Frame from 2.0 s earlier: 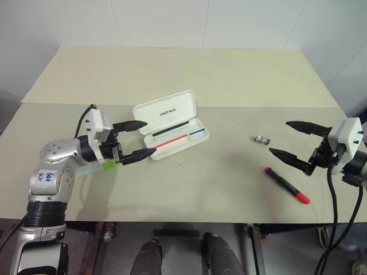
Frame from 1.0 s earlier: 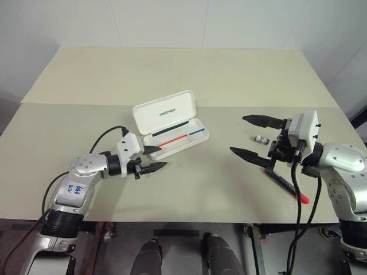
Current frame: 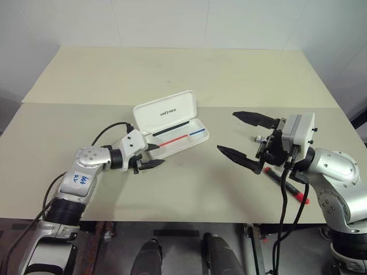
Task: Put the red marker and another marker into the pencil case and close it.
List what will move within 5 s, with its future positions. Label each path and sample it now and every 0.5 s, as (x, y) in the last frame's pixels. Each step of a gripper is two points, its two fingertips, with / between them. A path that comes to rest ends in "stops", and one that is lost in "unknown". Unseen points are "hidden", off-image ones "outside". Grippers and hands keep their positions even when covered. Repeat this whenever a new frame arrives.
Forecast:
white pencil case: (171, 125) (171, 125) (170, 124) (179, 132) (187, 152) (185, 148) (181, 148) (181, 148) (181, 148) (180, 148) (178, 148)
red and black marker: (287, 186) (287, 186) (287, 186) (287, 186) (287, 186) (287, 186) (287, 186) (287, 186) (287, 186) (278, 177) (267, 167)
left gripper: (160, 147)/(165, 160) (163, 149)/(167, 163) (166, 152)/(170, 166) (165, 159)/(166, 164) (165, 176)/(165, 181) (168, 174)/(169, 179) (175, 173)/(175, 191) (161, 151)/(164, 182) (146, 155)/(145, 188) (144, 149)/(144, 183) (143, 146)/(143, 179)
right gripper: (232, 114)/(217, 146) (235, 116)/(218, 147) (239, 112)/(222, 143) (241, 117)/(225, 147) (251, 124)/(235, 154) (251, 122)/(234, 152) (244, 121)/(229, 151) (240, 124)/(226, 152) (286, 159)/(268, 177) (280, 161)/(267, 175) (268, 157)/(260, 168)

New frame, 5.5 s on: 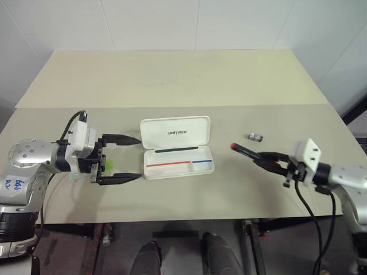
red and black marker: (256, 156) (197, 151) (184, 153) (173, 153) (175, 153) (173, 153) (175, 153) (176, 153) (177, 153) stops
green-capped highlighter: (91, 170) (89, 170) (88, 171) (86, 172) (87, 171) (85, 172) (87, 171) (89, 169) (93, 164) (108, 166) (135, 170)
left gripper: (142, 142)/(143, 175) (134, 144)/(136, 176) (134, 144)/(138, 176) (136, 144)/(140, 176) (138, 142)/(142, 175) (102, 147)/(114, 174) (93, 154)/(102, 174) (84, 161)/(89, 175) (80, 166)/(84, 175) (97, 166)/(99, 176) (123, 168)/(124, 179)
right gripper: (256, 154)/(253, 161) (198, 147)/(198, 156) (186, 146)/(187, 161) (175, 143)/(178, 166) (181, 129)/(182, 160) (218, 115)/(210, 146) (221, 115)/(212, 146) (224, 115)/(213, 146) (227, 120)/(216, 152) (220, 137)/(218, 173) (230, 141)/(226, 173)

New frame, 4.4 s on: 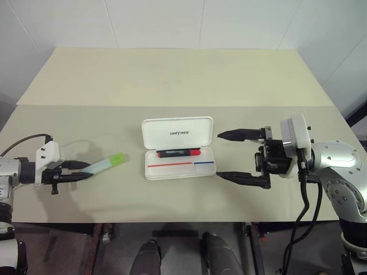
white pencil case: (180, 148) (180, 148) (180, 148) (180, 148) (180, 148) (180, 148) (180, 148) (180, 148) (178, 148) (177, 148) (169, 149)
red and black marker: (179, 153) (179, 153) (179, 153) (179, 153) (179, 153) (179, 153) (179, 154) (179, 154) (179, 154) (176, 154) (170, 154)
green-capped highlighter: (103, 165) (132, 171) (149, 167) (166, 163) (174, 164) (173, 167) (173, 168) (172, 169) (171, 169) (168, 170) (163, 171)
small gray and white eraser: (259, 139) hidden hidden (259, 139) (259, 139) hidden hidden (259, 139) hidden (255, 137) (247, 135)
left gripper: (91, 165)/(93, 175) (120, 169)/(121, 180) (138, 164)/(138, 175) (155, 159)/(155, 170) (163, 160)/(163, 171) (162, 163)/(162, 174) (164, 159)/(163, 176) (167, 155)/(165, 180) (166, 138)/(166, 167) (161, 123)/(161, 158) (159, 123)/(159, 159)
right gripper: (217, 136)/(216, 173) (229, 141)/(225, 173) (234, 140)/(228, 171) (240, 140)/(230, 170) (242, 139)/(230, 168) (243, 138)/(230, 167) (243, 138)/(229, 167) (243, 139)/(230, 167) (252, 121)/(241, 143) (258, 127)/(249, 145) (254, 129)/(244, 145)

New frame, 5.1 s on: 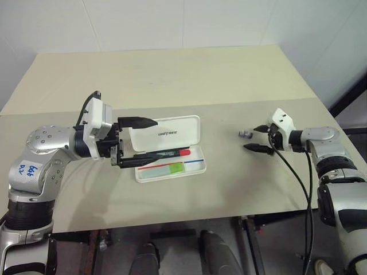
white pencil case: (167, 149) (164, 149) (164, 149) (173, 148) (173, 148) (173, 148) (173, 148) (177, 148) (177, 148) (177, 149) (179, 153)
red and black marker: (169, 154) (165, 154) (166, 155) (174, 154) (173, 154) (173, 154) (174, 155) (177, 155) (177, 155) (177, 155) hidden
green-capped highlighter: (162, 171) (159, 171) (161, 171) (166, 170) (166, 170) (166, 170) (166, 170) (169, 169) stops
small gray and white eraser: (245, 135) (236, 134) (224, 136) (195, 167) (197, 165) (197, 166) (197, 167) (200, 167) stops
left gripper: (158, 123)/(159, 159) (161, 126)/(163, 160) (150, 136)/(152, 168) (149, 143)/(151, 175) (150, 143)/(153, 174) (150, 142)/(153, 173) (150, 140)/(154, 172) (142, 133)/(145, 155) (134, 124)/(135, 134) (125, 119)/(126, 121) (137, 129)/(138, 131)
right gripper: (253, 129)/(243, 146) (238, 135)/(236, 138) (227, 135)/(225, 140) (198, 164)/(197, 171) (201, 162)/(200, 168) (198, 152)/(198, 168) (195, 142)/(197, 168) (215, 134)/(214, 163) (228, 133)/(224, 162) (236, 133)/(230, 161) (235, 134)/(229, 162)

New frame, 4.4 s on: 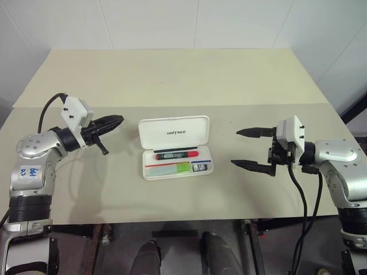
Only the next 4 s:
white pencil case: (177, 148) (179, 152) (181, 157) (182, 161) stops
left gripper: (122, 117)/(124, 119) (134, 127)/(136, 129) (147, 137)/(148, 139) (159, 153)/(159, 155) (166, 153)/(166, 156) (173, 154)/(173, 156) (166, 145)/(166, 147) (136, 134)/(141, 148) (135, 130)/(146, 158)
right gripper: (236, 133)/(231, 161) (235, 134)/(229, 162) (235, 135)/(228, 163) (235, 136)/(228, 163) (234, 136)/(226, 164) (233, 137)/(224, 164) (232, 137)/(223, 164) (240, 132)/(230, 159) (251, 125)/(239, 151)

